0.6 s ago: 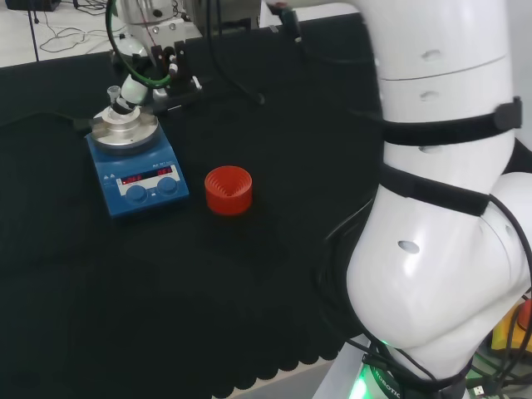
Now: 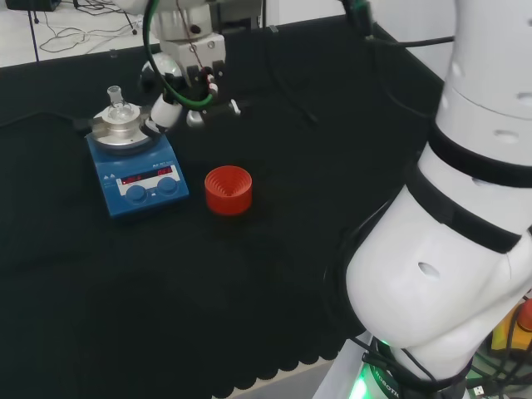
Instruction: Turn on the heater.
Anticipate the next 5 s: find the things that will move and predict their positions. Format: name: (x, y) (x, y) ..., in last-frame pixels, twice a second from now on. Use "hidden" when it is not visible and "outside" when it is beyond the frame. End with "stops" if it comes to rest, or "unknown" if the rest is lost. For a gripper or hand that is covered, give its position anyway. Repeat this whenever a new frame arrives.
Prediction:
robot's hand: (145, 108) (171, 146) (184, 165) (176, 166) (168, 173) (160, 180) (154, 184) (156, 187) (161, 187) stops

